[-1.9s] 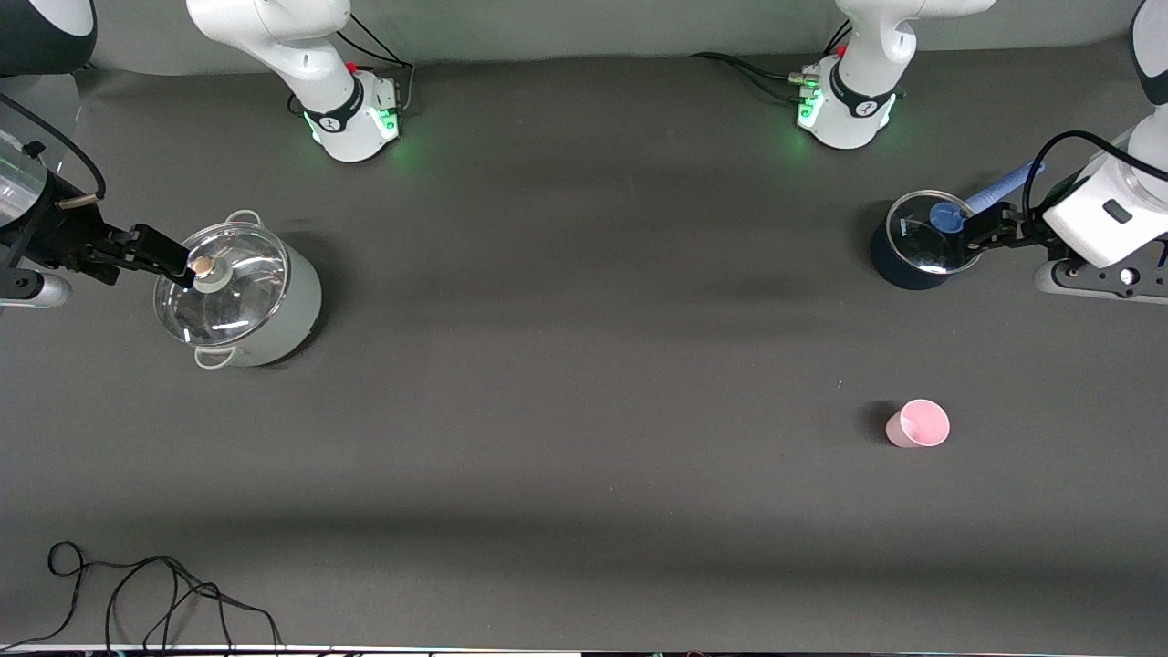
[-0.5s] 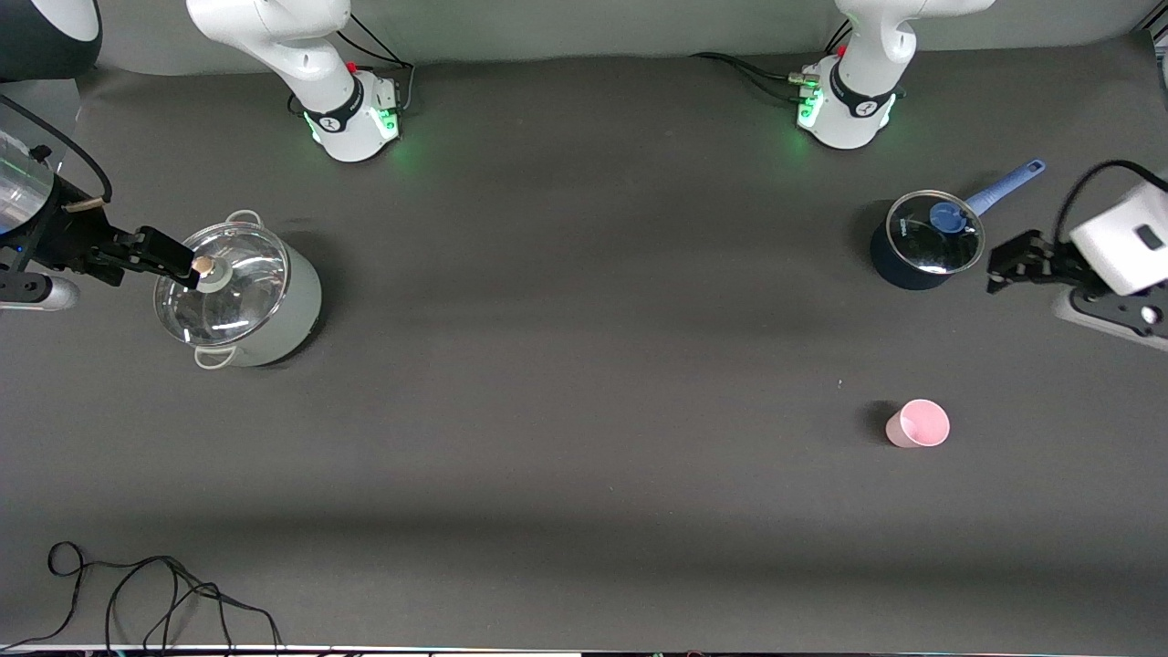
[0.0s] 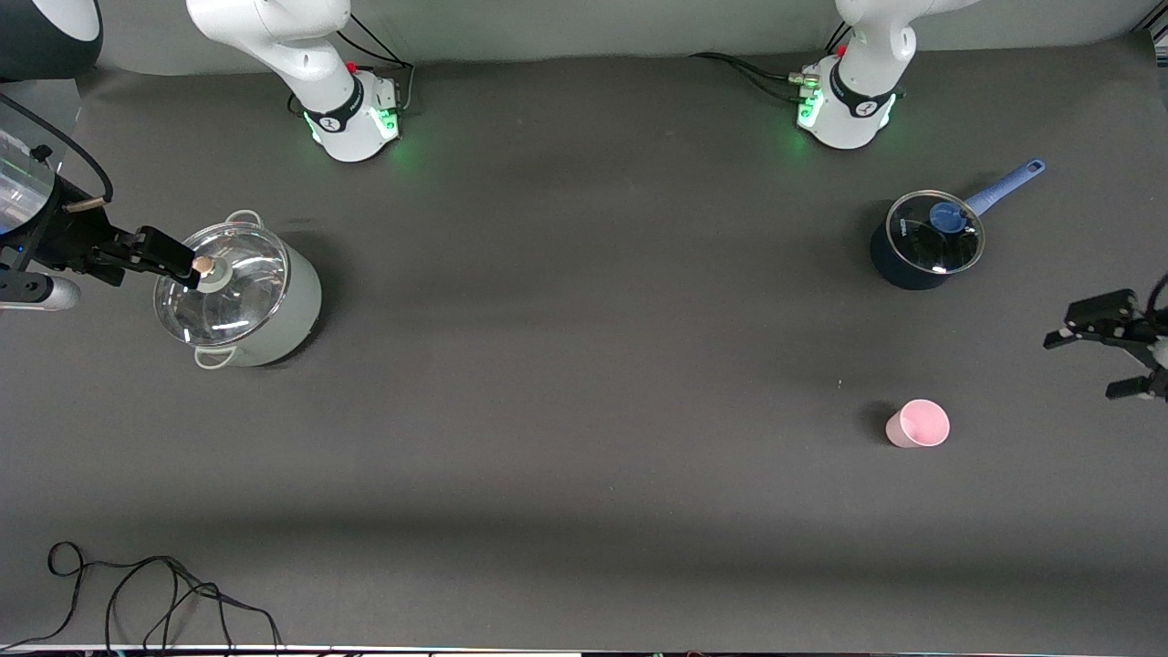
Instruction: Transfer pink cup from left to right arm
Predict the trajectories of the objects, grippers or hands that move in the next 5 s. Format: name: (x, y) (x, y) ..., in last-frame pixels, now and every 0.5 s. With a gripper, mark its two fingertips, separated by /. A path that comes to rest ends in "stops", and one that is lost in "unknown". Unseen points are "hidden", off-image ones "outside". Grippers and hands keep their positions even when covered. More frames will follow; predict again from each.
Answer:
pink cup: (918, 423) (918, 423) (918, 423) (918, 423) (918, 423) (918, 424) (911, 426) (863, 434) (766, 406) (636, 342) (555, 294)
robot's left gripper: (1046, 344)/(1104, 390) (1044, 374)/(1073, 428) (996, 389)/(1019, 441) (953, 393)/(976, 441) (925, 398)/(952, 444) (894, 408)/(920, 454) (891, 418)/(909, 450) (858, 428)/(877, 462) (743, 411)/(768, 445) (604, 330)/(628, 365) (534, 290)/(559, 328)
robot's right gripper: (124, 279)/(194, 282) (126, 275)/(196, 278) (126, 275)/(196, 278) (126, 275)/(196, 278) (126, 275)/(196, 278) (126, 275)/(196, 278) (126, 275)/(196, 278) (125, 275)/(194, 278) (126, 276)/(195, 280) (143, 263)/(208, 272) (218, 221)/(265, 254)

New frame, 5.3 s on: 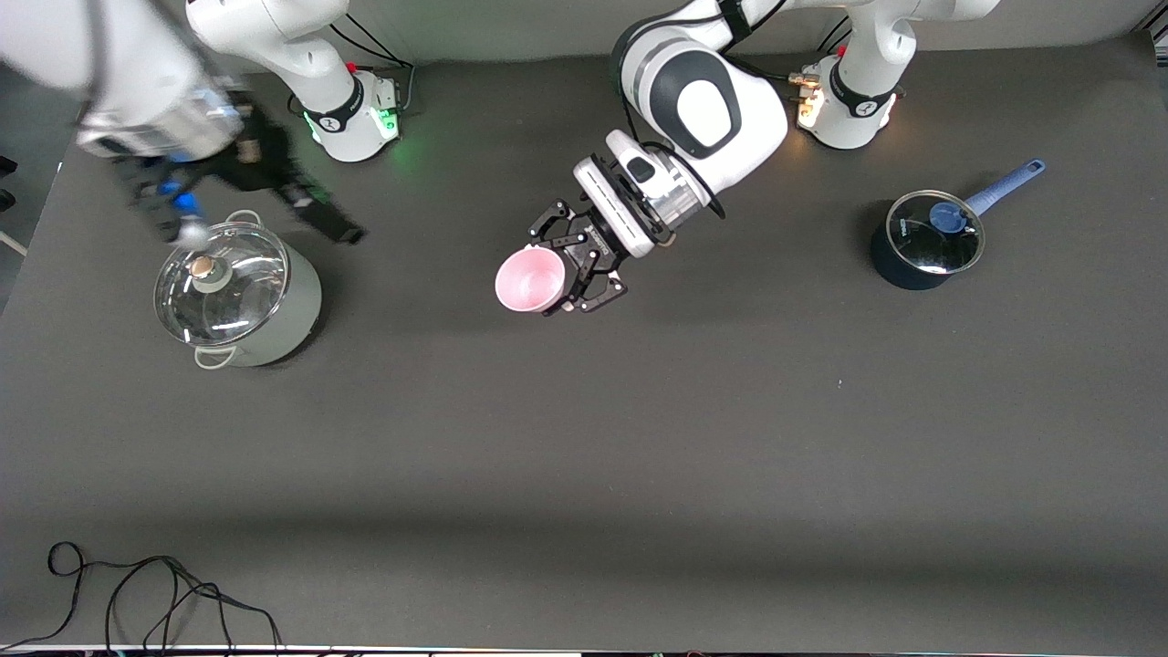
pink cup: (535, 279) (537, 283) (537, 283) (537, 283) (537, 283) (510, 286) (407, 285) (251, 277) (201, 316) (238, 345) (296, 356)
robot's left gripper: (515, 276)/(541, 314) (517, 278)/(544, 316) (518, 279)/(545, 317) (518, 279)/(546, 317) (518, 279)/(546, 317) (516, 269)/(556, 322) (547, 310)/(591, 360) (606, 372)/(654, 417) (628, 391)/(678, 437) (645, 412)/(694, 464) (686, 401)/(725, 463)
robot's right gripper: (317, 192)/(358, 237) (461, 203)/(489, 263) (508, 229)/(532, 290) (527, 248)/(542, 284) (531, 262)/(533, 265) (511, 265)/(512, 268) (400, 267)/(403, 270) (198, 270)/(202, 271) (166, 311)/(170, 311) (227, 354)/(230, 354) (280, 357)/(283, 357)

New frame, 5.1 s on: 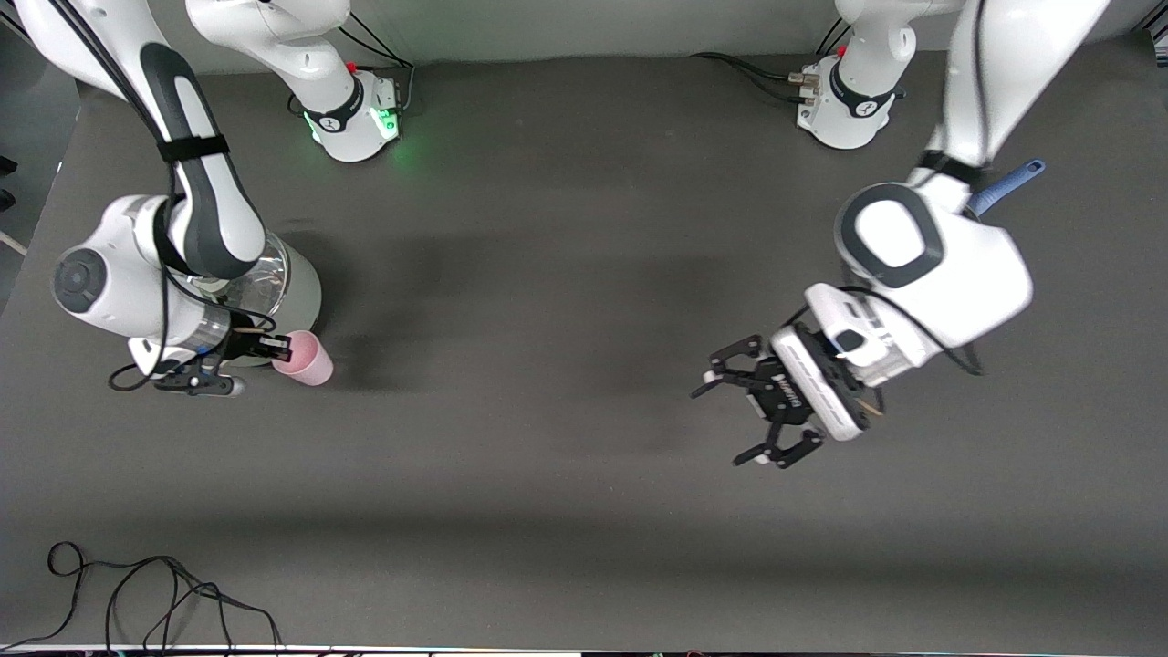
pink cup: (303, 358) (312, 362) (322, 366) (330, 370) stops
robot's left gripper: (695, 398)/(734, 460) (832, 350)/(869, 413) (884, 319)/(942, 360) (914, 298)/(985, 306) (967, 303)/(1041, 304) (968, 307)/(1041, 305) (959, 301)/(1033, 300) (969, 297)/(1044, 297) (975, 289)/(1051, 292) stops
robot's right gripper: (285, 356)/(288, 356) (309, 361)/(312, 361) (313, 368)/(319, 369) (285, 361)/(324, 364) (196, 311)/(254, 313) (100, 255)/(168, 257) (109, 276)/(178, 280) (107, 275)/(175, 280) (93, 270)/(159, 276) (107, 269)/(173, 269) (95, 278)/(164, 278)

